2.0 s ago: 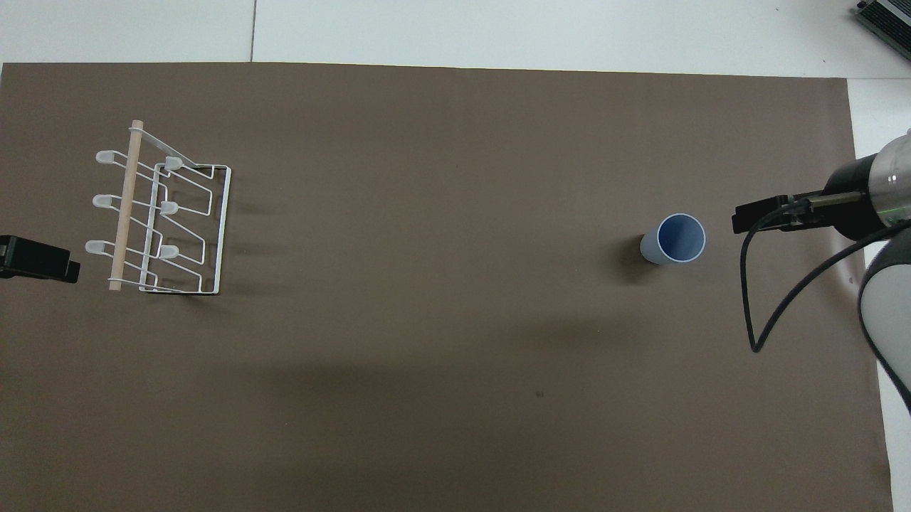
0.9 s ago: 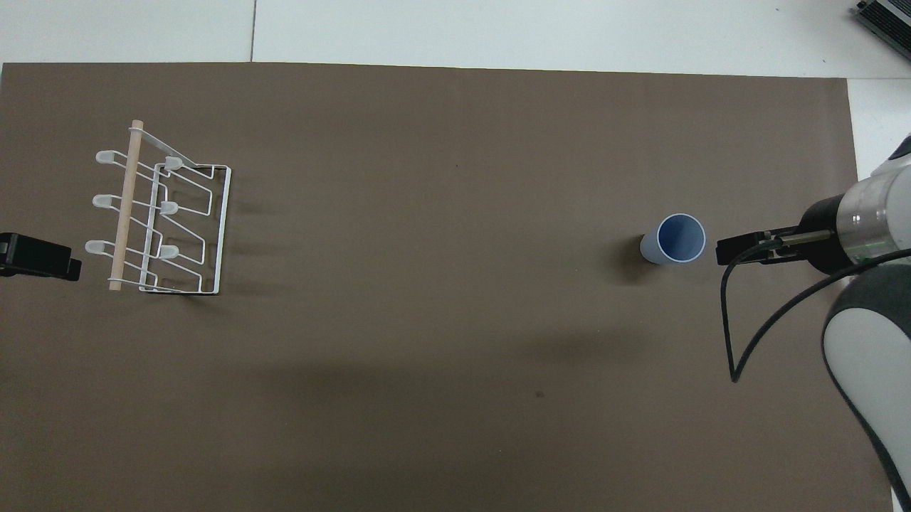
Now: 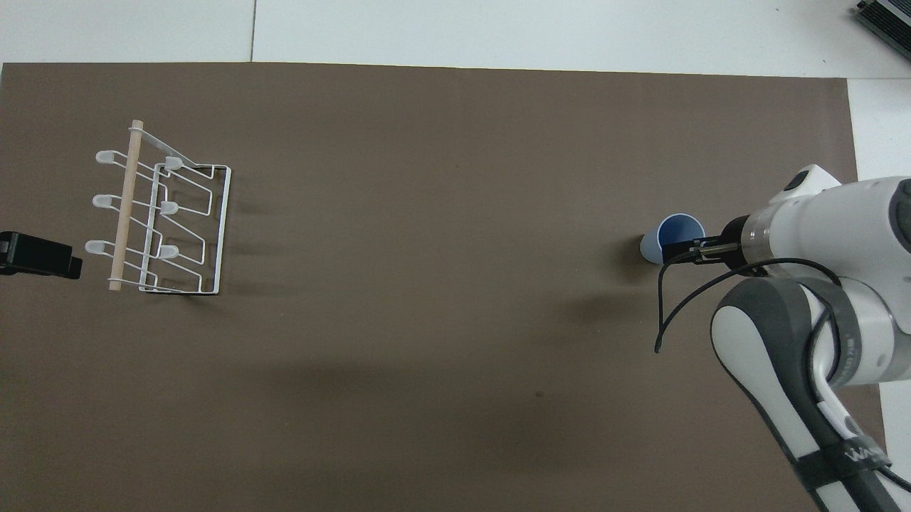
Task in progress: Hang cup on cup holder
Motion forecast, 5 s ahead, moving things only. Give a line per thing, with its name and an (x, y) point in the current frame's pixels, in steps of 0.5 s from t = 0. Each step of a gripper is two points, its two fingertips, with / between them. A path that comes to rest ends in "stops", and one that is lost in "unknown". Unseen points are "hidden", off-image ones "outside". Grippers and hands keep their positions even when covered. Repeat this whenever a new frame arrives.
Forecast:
blue plastic cup: (673, 239) (671, 241) (670, 246) (669, 255) (669, 257) (689, 258) (728, 260) (744, 269) (683, 278) (592, 286) (512, 286)
robot's left gripper: (69, 267)/outside (69, 267)/outside (69, 267)/outside (69, 267)/outside (68, 267)/outside (68, 267)/outside (68, 267)/outside (68, 267)/outside (72, 268)/outside (99, 278)/(31, 250) (149, 301)/(110, 237)
robot's right gripper: (720, 251)/(664, 256) (672, 255)/(621, 260) (661, 258)/(613, 263) (646, 260)/(632, 262) (647, 259)/(642, 260) (662, 258)/(657, 258) (702, 254)/(696, 254) (725, 281)/(718, 282) (658, 281)/(653, 282) (572, 275)/(567, 273) (506, 264)/(503, 259)

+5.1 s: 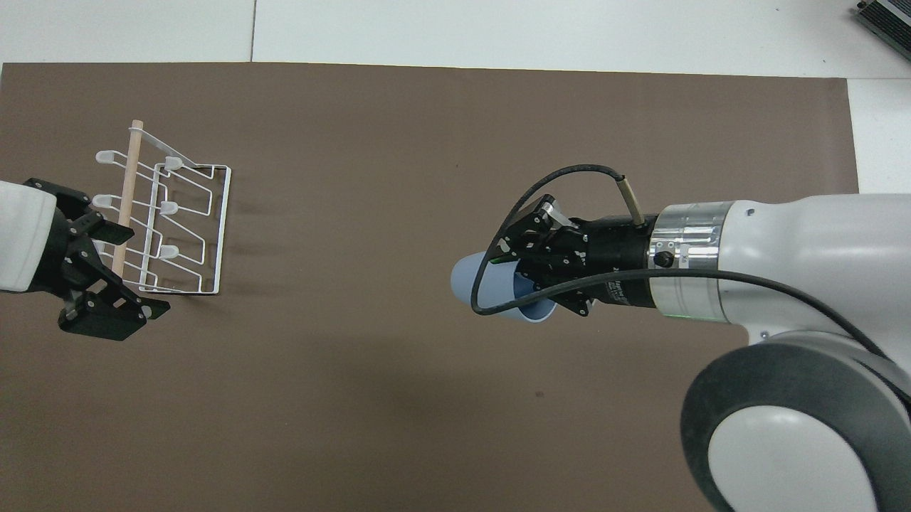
blue plastic cup: (504, 286) (423, 279) (385, 274) (363, 263) (363, 262) (362, 260) (362, 259) (363, 259) (364, 260) (363, 259) (359, 252)
robot's left gripper: (154, 304)/(119, 237) (205, 318)/(193, 237) (257, 314)/(251, 228) (288, 308)/(282, 219) (307, 300)/(300, 211) (327, 301)/(320, 213) (347, 299)/(340, 212) (357, 299)/(350, 213) (358, 292)/(353, 219) (356, 290)/(351, 218) (351, 286)/(344, 215)
robot's right gripper: (497, 262)/(494, 256) (425, 246)/(424, 239) (399, 237)/(400, 229) (377, 228)/(379, 220) (378, 226)/(380, 218) (377, 224)/(379, 216) (378, 223)/(380, 215) (377, 224)/(380, 216) (377, 225)/(380, 217) (376, 224)/(378, 216) (375, 229)/(383, 202)

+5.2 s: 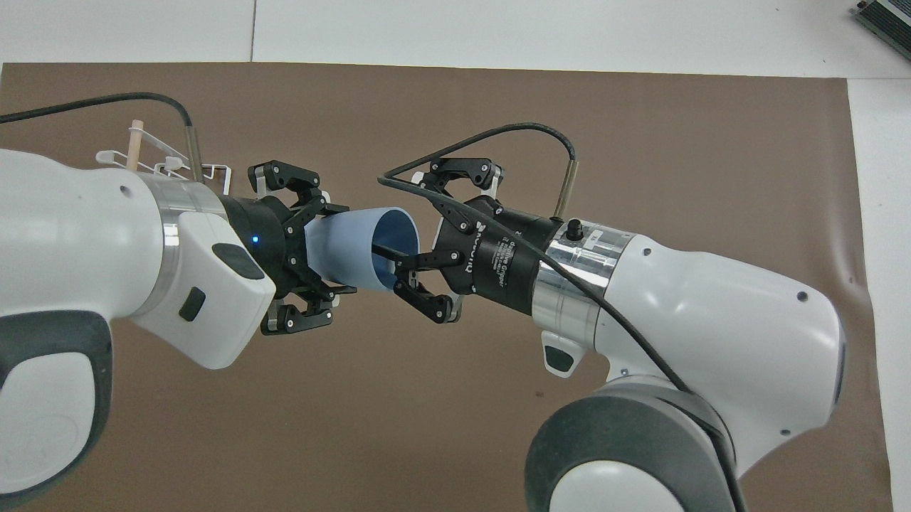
blue plastic cup: (356, 247) (311, 229) (220, 209) (151, 210) hidden hidden hidden hidden hidden hidden hidden
robot's left gripper: (346, 283)/(338, 213) (297, 260)/(290, 191) (190, 241)/(183, 173) (105, 239)/(100, 170) (92, 190)/(88, 129) (91, 161)/(88, 105) (103, 163)/(98, 108) (99, 155)/(101, 98) (105, 173)/(109, 119) (107, 178)/(112, 120) (108, 183)/(111, 118)
robot's right gripper: (373, 244)/(390, 187) (376, 259)/(403, 169) (390, 267)/(392, 184) (460, 281)/(413, 239) (558, 269)/(490, 270) (664, 249)/(592, 261) (736, 246)/(663, 250) (762, 245)/(685, 245) (772, 244)/(694, 243) stops

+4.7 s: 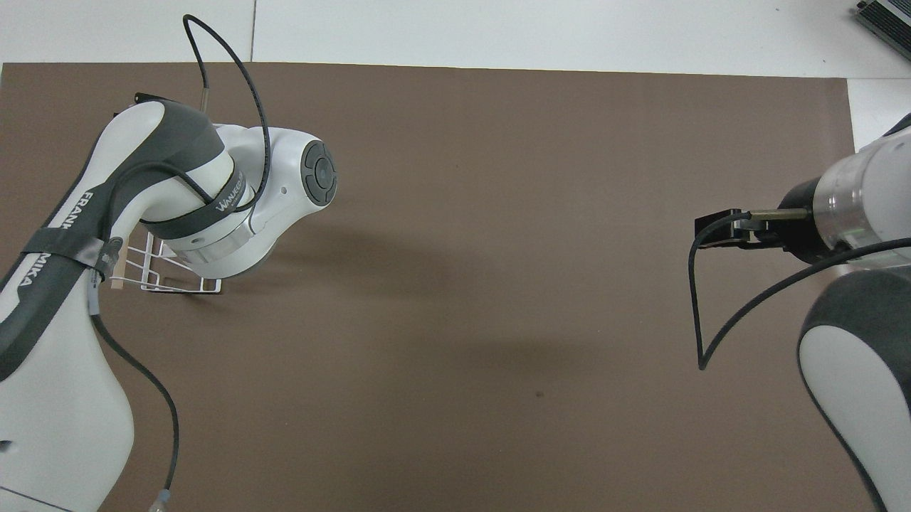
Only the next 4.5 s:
robot's left gripper: (109, 181)/(114, 117) (107, 190)/(102, 124) (90, 245)/(56, 178) (83, 267)/(22, 213) (112, 266)/(39, 239) (117, 258)/(39, 241) (87, 247)/(9, 235) (91, 241)/(15, 231) (90, 238)/(13, 228) (82, 231)/(3, 220)
robot's right gripper: (778, 244)/(700, 241) (779, 244)/(701, 241) (785, 242)/(707, 241) (806, 237)/(729, 242) (806, 237)/(729, 242) (814, 237)/(737, 240) (823, 237)/(746, 239) (823, 237)/(746, 239) (834, 237)/(757, 238) (846, 238)/(768, 237)

